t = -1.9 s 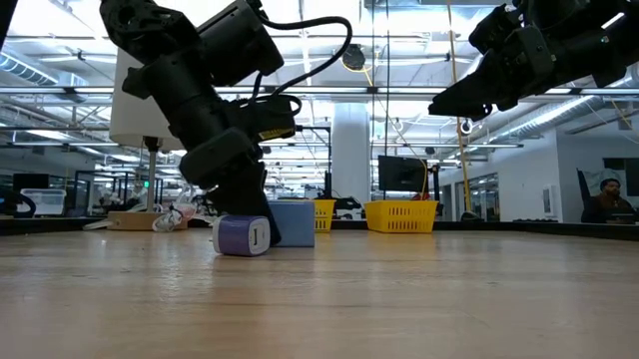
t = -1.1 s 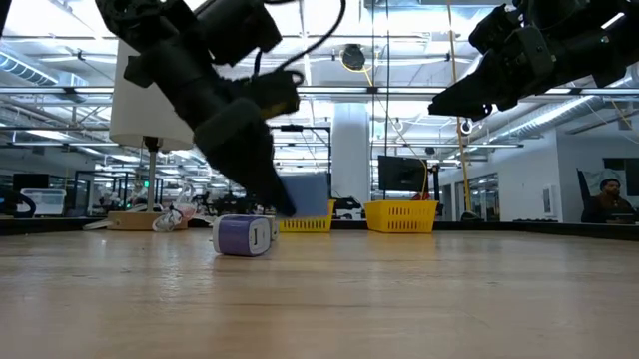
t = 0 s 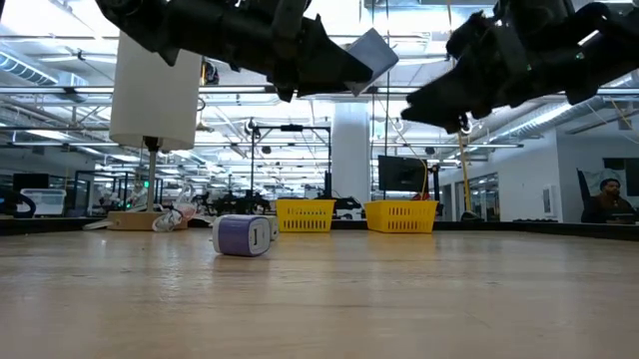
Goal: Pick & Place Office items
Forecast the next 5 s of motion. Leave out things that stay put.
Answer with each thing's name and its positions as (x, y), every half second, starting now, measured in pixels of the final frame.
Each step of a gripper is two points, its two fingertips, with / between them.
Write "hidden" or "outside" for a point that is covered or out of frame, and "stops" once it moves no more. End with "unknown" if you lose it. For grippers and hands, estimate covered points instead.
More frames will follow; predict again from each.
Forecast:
light blue box: (366, 62) (365, 65) (365, 70) (365, 70) (365, 70) (365, 72) (378, 87) (397, 111) (408, 140) (417, 171) (416, 182)
robot's left gripper: (363, 81)/(369, 73) (363, 83)/(368, 76) (361, 90)/(366, 82) (361, 90)/(366, 82) (361, 90)/(367, 81) (357, 97)/(366, 83) (308, 64)/(310, 50) (301, 84)/(304, 74) (281, 122)/(284, 114) stops
robot's right gripper: (409, 103)/(403, 117) (392, 58)/(379, 85) (374, 55)/(363, 80) (372, 62)/(364, 79) (370, 67)/(366, 76) (371, 72)/(366, 81) (380, 73)/(376, 81) (402, 108)/(405, 111) (409, 135)/(414, 137) (416, 172)/(423, 171) (416, 181)/(424, 180)

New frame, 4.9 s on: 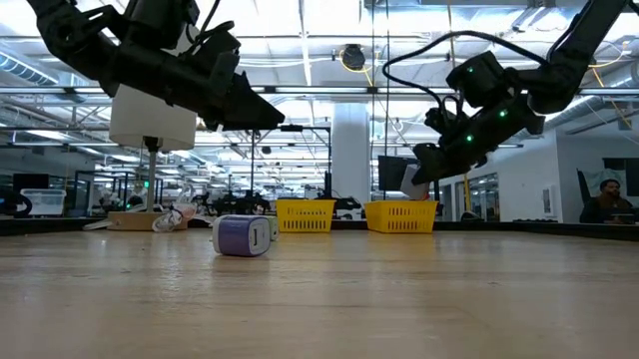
light blue box: (415, 182) (416, 182) (416, 182) (415, 188) (413, 195) (410, 201) (410, 201) (410, 201) (393, 200) (390, 202) (386, 203)
robot's right gripper: (416, 181)/(423, 180) (418, 182)/(425, 180) (418, 182)/(425, 180) (417, 182)/(425, 180) (413, 182)/(424, 181) (403, 181)/(411, 183) (412, 173)/(424, 172) (418, 183)/(430, 182) (400, 184)/(409, 185) (389, 178)/(396, 179) (391, 177)/(399, 173)

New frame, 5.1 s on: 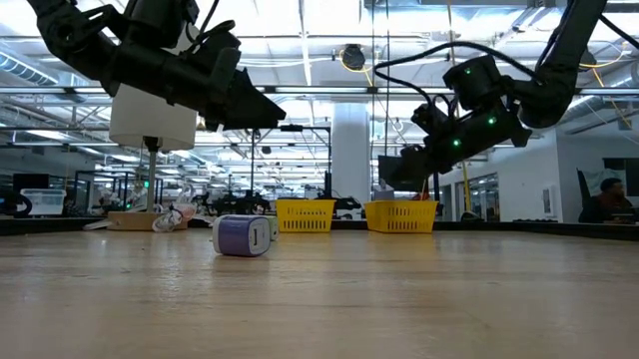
green USB charger: (262, 228) (262, 228) (262, 228) (262, 228) (262, 228) (262, 228) (262, 228) (262, 228) (264, 228) (287, 193) (323, 135)
robot's left gripper: (279, 123)/(286, 114) (279, 123)/(286, 114) (278, 124)/(285, 116) (278, 125)/(286, 115) (278, 125)/(286, 113) (257, 169)/(268, 152) (260, 183)/(266, 178) (258, 230)/(257, 237) (262, 229)/(261, 234) (281, 202)/(283, 202) (318, 141)/(323, 137)
robot's right gripper: (395, 177)/(405, 173) (380, 181)/(388, 178) (393, 177)/(403, 172) (416, 177)/(425, 171) (409, 144)/(412, 147) (427, 114)/(423, 122) stops

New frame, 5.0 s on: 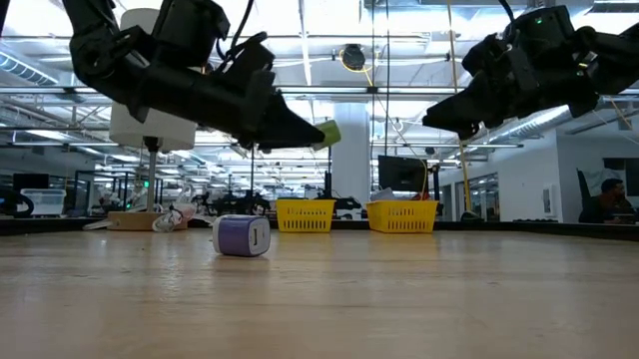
green USB charger: (323, 135) (337, 137) (356, 121) (365, 113) (369, 113) (369, 112) (381, 102) (392, 92) (404, 89) (414, 114) (424, 153)
robot's left gripper: (318, 141)/(323, 137) (329, 143)/(336, 138) (347, 124)/(355, 119) (355, 118)/(362, 111) (358, 118)/(365, 110) (359, 118)/(366, 110) (358, 117)/(365, 108) (294, 83)/(297, 66) (247, 102)/(246, 86) (202, 113)/(196, 95) (186, 117)/(183, 102)
robot's right gripper: (428, 112)/(423, 120) (414, 131)/(410, 135) (399, 115)/(390, 125) (377, 106)/(370, 120) (374, 105)/(365, 119) (373, 107)/(366, 117) (372, 111)/(367, 118) (382, 104)/(377, 111) (406, 82)/(401, 89) (415, 108)/(413, 115) (423, 153)/(428, 156)

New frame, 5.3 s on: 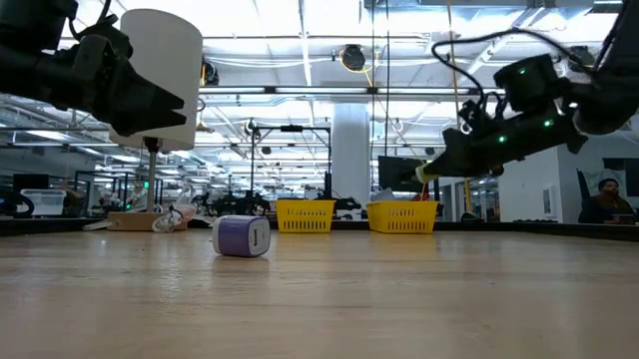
green USB charger: (427, 173) (417, 208) hidden hidden hidden hidden hidden hidden hidden hidden hidden
purple USB charger: (241, 235) (241, 235) (241, 235) (241, 235) (241, 235) (222, 235) (204, 235) (184, 232) (183, 232) (182, 232) (188, 227)
robot's left gripper: (186, 117)/(184, 101) (186, 117)/(184, 101) (186, 120)/(185, 98) (185, 122)/(185, 95) (196, 113)/(184, 87) (271, 147)/(250, 136) (240, 253)/(220, 258) (227, 243)/(214, 244) (207, 255)/(191, 254) (165, 256)/(145, 253) (175, 251)/(164, 254)
robot's right gripper: (426, 170)/(433, 172) (415, 190)/(425, 192) (403, 176)/(415, 181) (398, 109)/(389, 130) (404, 91)/(388, 113) (404, 93)/(388, 115) (404, 94)/(388, 116) stops

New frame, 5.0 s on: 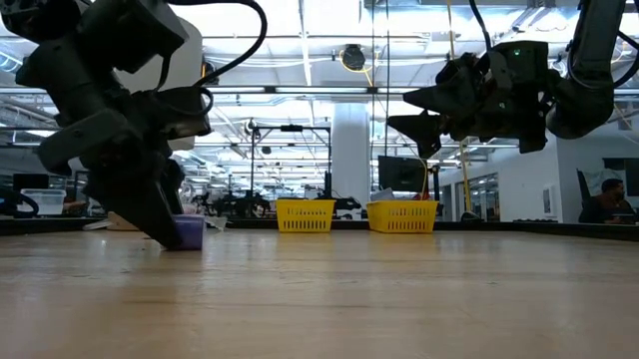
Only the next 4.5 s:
purple USB charger: (183, 232) (266, 154) (315, 101) (333, 90) (341, 114) (320, 191) (302, 230) (300, 230) (292, 230) (293, 230)
robot's left gripper: (174, 252)/(162, 254) (262, 186)/(262, 179) (317, 107)/(317, 82) (329, 95)/(330, 70) (348, 103)/(351, 80) (345, 108)/(347, 90) (324, 146)/(328, 134) (287, 201)/(296, 196) (303, 242)/(312, 248) (291, 252)/(294, 256)
robot's right gripper: (404, 99)/(389, 121) (398, 103)/(384, 119) (354, 122)/(346, 120) (355, 89)/(342, 84) (348, 97)/(335, 88) (344, 97)/(339, 93) (343, 108)/(339, 105) stops

